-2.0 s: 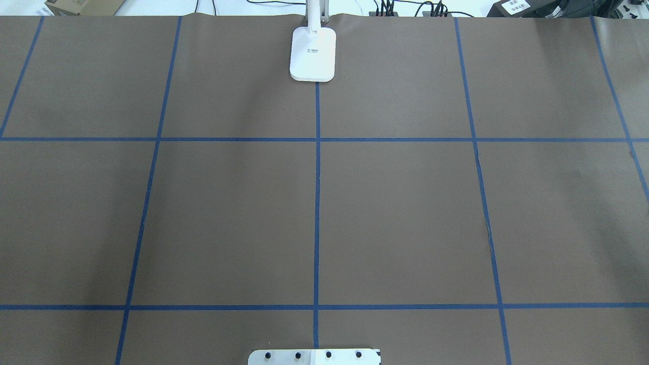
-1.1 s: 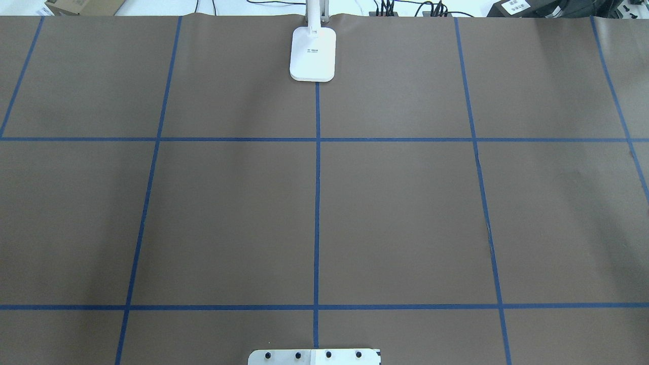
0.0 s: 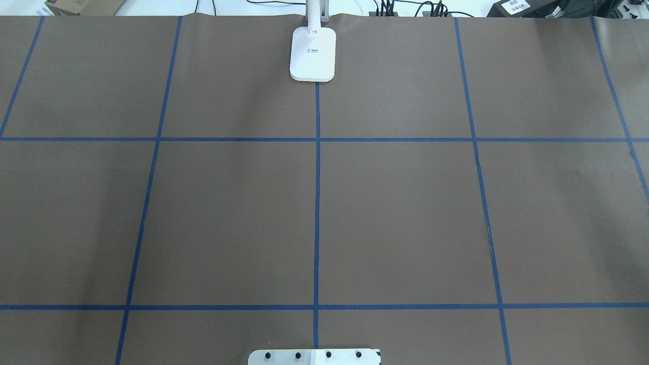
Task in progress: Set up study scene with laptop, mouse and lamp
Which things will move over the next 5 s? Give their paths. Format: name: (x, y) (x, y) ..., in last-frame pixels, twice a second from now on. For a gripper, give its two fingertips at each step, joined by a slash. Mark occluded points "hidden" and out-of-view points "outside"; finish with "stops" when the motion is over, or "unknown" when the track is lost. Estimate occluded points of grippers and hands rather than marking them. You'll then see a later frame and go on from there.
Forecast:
robot's right gripper: outside (648, 142)/outside (637, 144)/outside (630, 144)/outside (624, 144)/outside (620, 144)/outside (616, 146)/outside stops

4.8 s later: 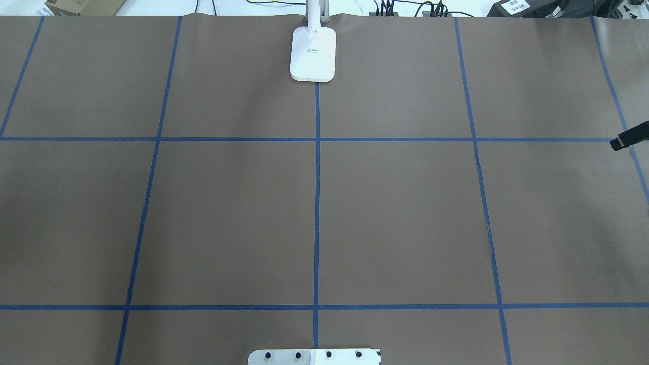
grey open laptop: hidden hidden (34, 162) (117, 163) (204, 174) (275, 195) (293, 187) (303, 172) (307, 154) (307, 141) (306, 133)
robot's left gripper: outside outside outside (127, 89)/(128, 86) (225, 127)/(226, 124) (282, 138)/(283, 136) (308, 125)/(309, 122) (318, 112)/(318, 109) (321, 100)/(321, 98) (316, 89)/(317, 86) (319, 82)/(319, 80)
robot's right gripper: (614, 146)/(648, 135) (619, 153)/outside (618, 155)/outside (619, 156)/outside (622, 159)/outside (624, 163)/outside stops

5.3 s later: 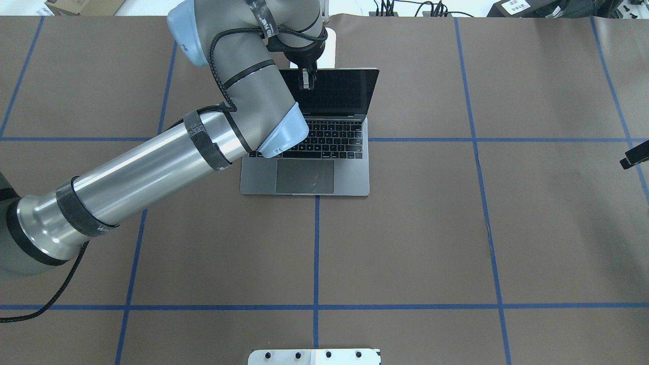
robot's left gripper: (318, 80)/(318, 78) (317, 79)/(317, 77) (316, 82)/(316, 71) (297, 85)/(298, 52) (218, 103)/(227, 66) (113, 136)/(142, 102) (8, 139)/(53, 124) outside outside outside outside
robot's right gripper: (625, 164)/outside (625, 165)/outside (624, 164)/outside (622, 162)/outside (619, 159)/outside (626, 174)/outside (645, 197)/outside outside outside outside outside

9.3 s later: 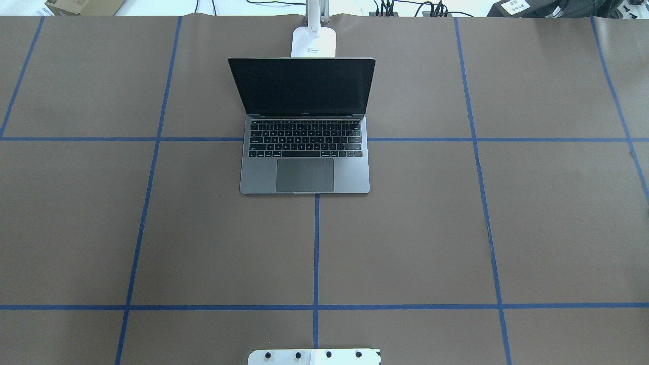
black mouse pad: hidden hidden hidden hidden hidden (648, 265) (629, 242) (581, 219) (526, 209) (478, 202) (450, 193)
robot's right gripper: outside outside outside outside outside outside outside (601, 181)/(601, 181) (528, 182)/(528, 182) (474, 171)/(475, 171) (439, 161)/(439, 161)

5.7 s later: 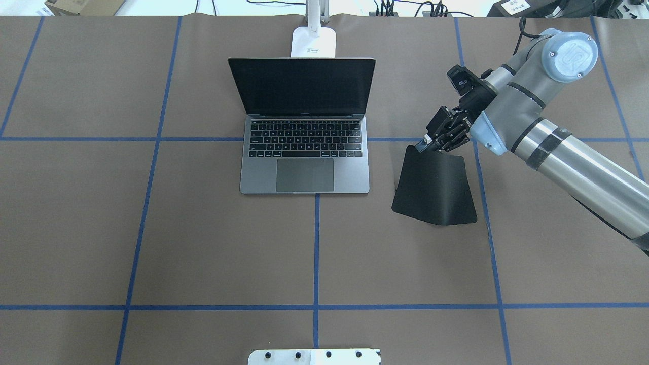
robot's right gripper: (419, 149)/(424, 155) (402, 121)/(415, 139) (406, 103)/(417, 123) (448, 109)/(461, 127) (489, 114)/(508, 135) (547, 120)/(574, 136) (609, 121)/(640, 127) (641, 131)/outside (643, 132)/outside (641, 133)/outside (639, 134)/outside

